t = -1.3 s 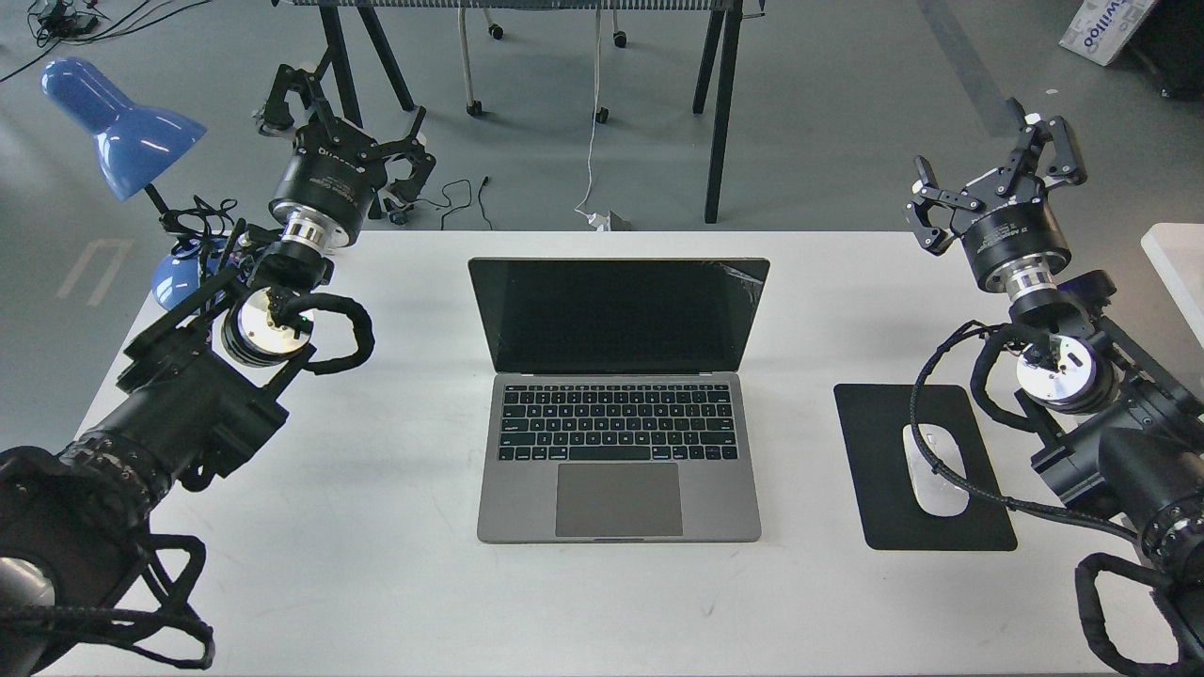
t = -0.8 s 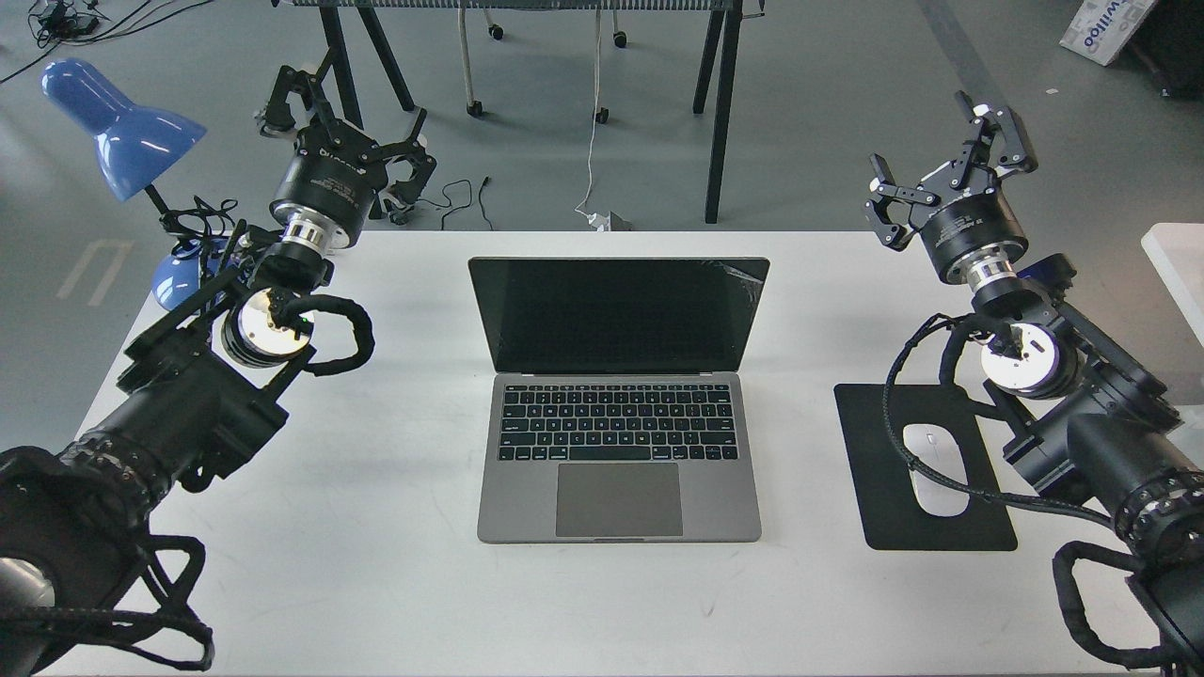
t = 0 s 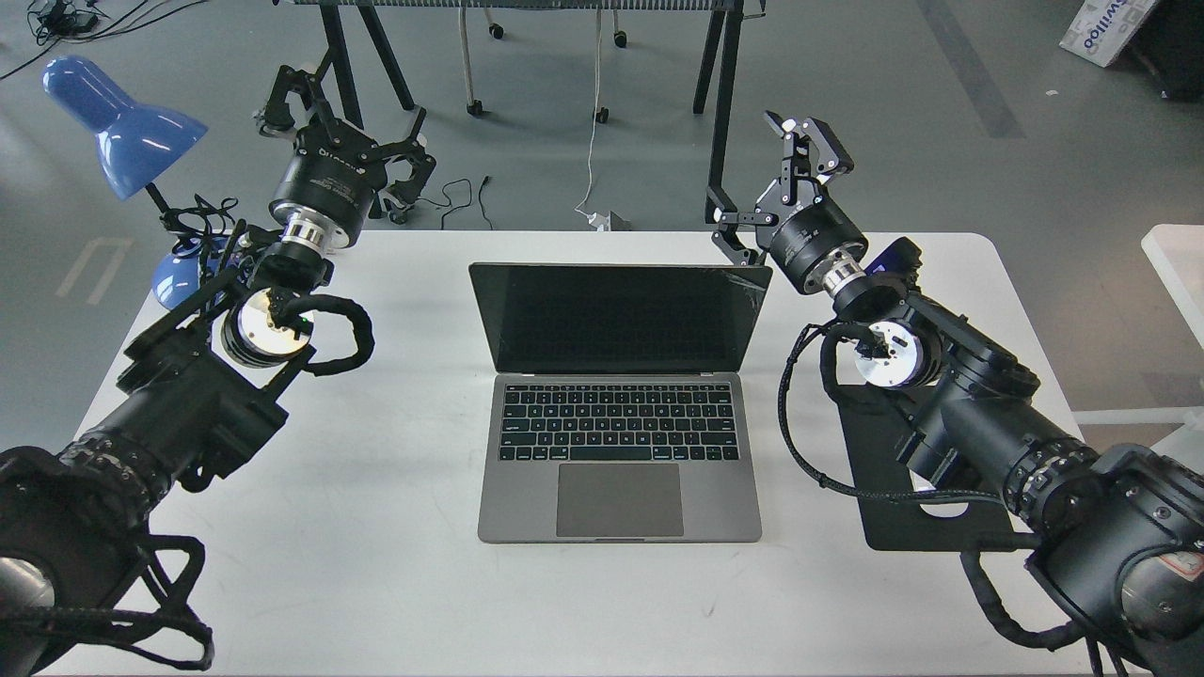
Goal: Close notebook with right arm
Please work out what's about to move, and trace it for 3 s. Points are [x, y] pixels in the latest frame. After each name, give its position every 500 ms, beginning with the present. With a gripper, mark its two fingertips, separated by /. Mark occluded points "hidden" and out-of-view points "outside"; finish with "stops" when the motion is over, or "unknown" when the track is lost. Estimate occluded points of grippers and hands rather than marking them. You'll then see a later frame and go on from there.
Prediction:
grey laptop: [619, 402] [619, 441] [619, 456] stops
robot's right gripper: [765, 119]/[713, 187] [719, 177]/[683, 251] [687, 281]/[667, 353] [659, 372]/[661, 440] [658, 387]/[666, 453] [673, 313]/[666, 383] [892, 51]/[817, 125]

